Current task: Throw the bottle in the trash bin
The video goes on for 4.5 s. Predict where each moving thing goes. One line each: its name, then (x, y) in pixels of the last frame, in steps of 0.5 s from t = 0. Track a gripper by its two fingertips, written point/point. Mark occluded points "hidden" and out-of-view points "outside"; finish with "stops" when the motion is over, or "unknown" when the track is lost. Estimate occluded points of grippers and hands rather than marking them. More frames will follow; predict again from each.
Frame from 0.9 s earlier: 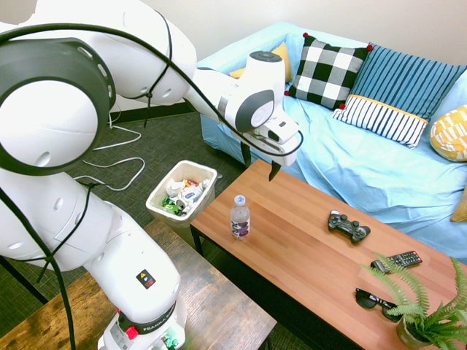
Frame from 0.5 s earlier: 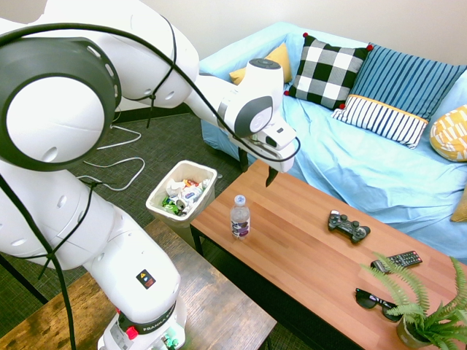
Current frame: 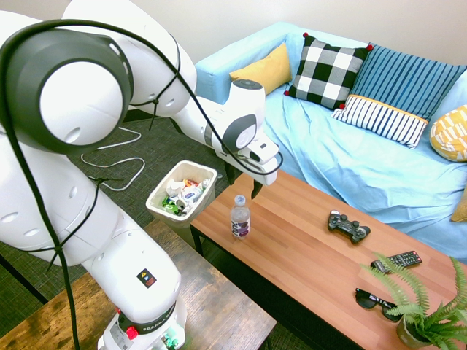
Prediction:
clear plastic water bottle: (240, 218) (240, 218) (240, 218) (240, 217) (240, 209) (228, 177) (194, 156) (185, 164) (185, 169) (185, 171)
gripper: (253, 196)/(234, 183) (247, 207)/(229, 194) (248, 211)/(231, 198) (247, 212)/(231, 200) (242, 209)/(235, 203) (227, 163)/(220, 161) (185, 138)/(179, 137) (177, 154)/(171, 154) (181, 158)/(176, 158) (186, 156)/(175, 156)

